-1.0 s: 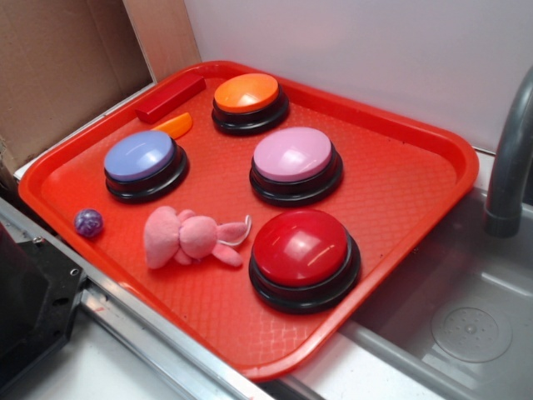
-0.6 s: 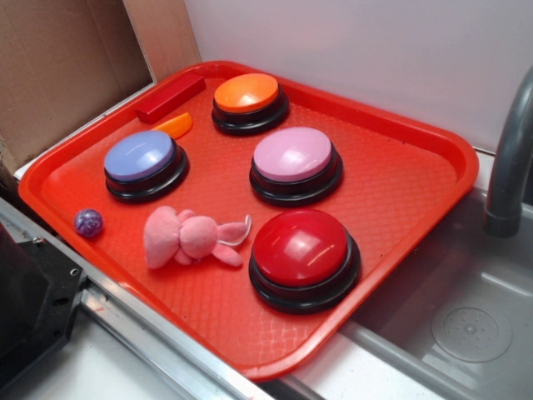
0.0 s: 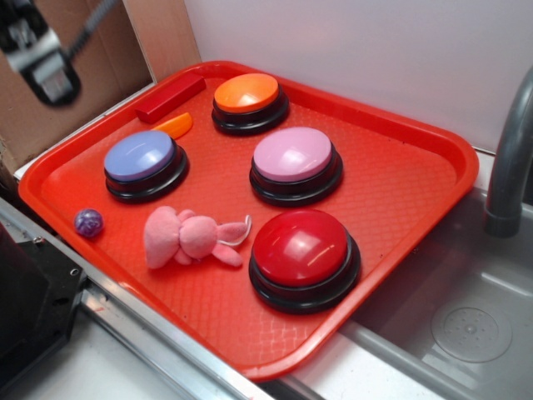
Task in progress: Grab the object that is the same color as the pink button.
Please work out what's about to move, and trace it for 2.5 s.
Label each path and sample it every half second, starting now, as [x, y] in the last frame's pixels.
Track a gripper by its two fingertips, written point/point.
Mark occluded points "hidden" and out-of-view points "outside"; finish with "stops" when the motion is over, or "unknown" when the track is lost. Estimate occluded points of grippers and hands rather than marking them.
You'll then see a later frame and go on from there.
pink plush bunny: [191, 238] [191, 238] [187, 240] [176, 237] [146, 190] [102, 79]
robot's right gripper: [53, 60]/[78, 87] [137, 163]/[157, 203] [179, 205]/[198, 249] [183, 222]/[197, 259] [158, 192]/[174, 215] [105, 76]/[132, 84]

